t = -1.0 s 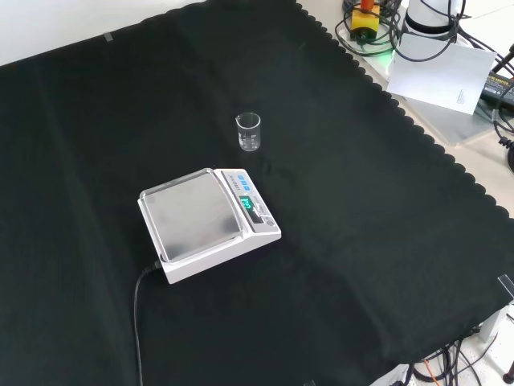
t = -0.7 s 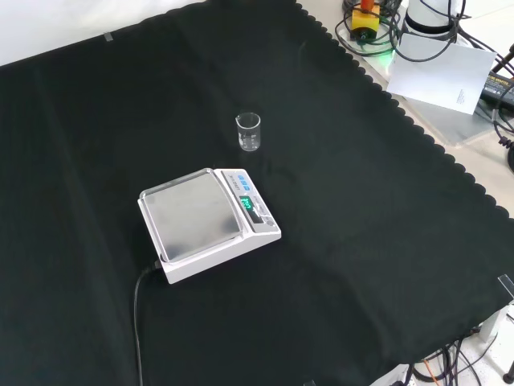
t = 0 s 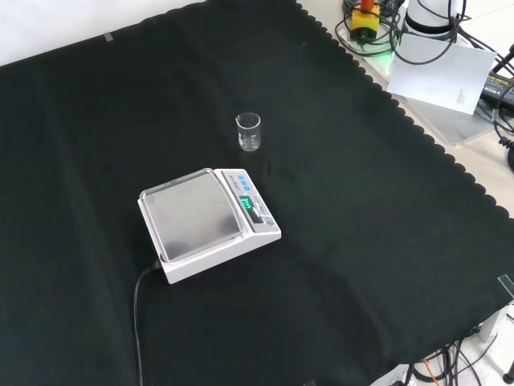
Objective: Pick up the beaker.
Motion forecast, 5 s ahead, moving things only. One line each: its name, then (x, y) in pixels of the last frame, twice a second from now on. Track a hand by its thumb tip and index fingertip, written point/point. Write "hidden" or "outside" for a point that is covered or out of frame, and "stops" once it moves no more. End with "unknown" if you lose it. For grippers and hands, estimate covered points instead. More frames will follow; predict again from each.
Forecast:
white and black robot hand: outside outside (285, 23)/(220, 12) (281, 51)/(219, 42) (277, 70)/(218, 64) (271, 92)/(215, 89) (270, 102)/(216, 102) (273, 115)/(211, 115) (279, 125)/(212, 128) (283, 131)/(217, 137) (273, 134)/(224, 138)

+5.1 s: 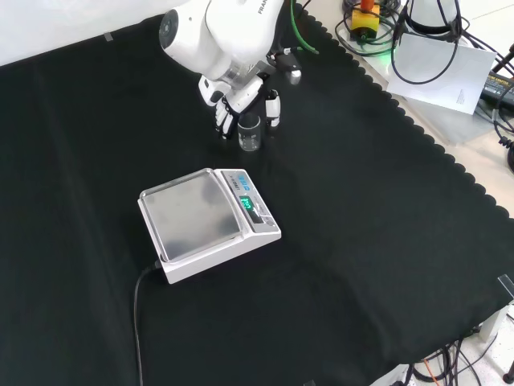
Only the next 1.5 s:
small glass beaker: (249, 132) (249, 126) (244, 113) (245, 101)
white and black robot hand: (271, 135)/(225, 138) (263, 123)/(229, 131) (259, 106)/(225, 119) (259, 93)/(224, 109)

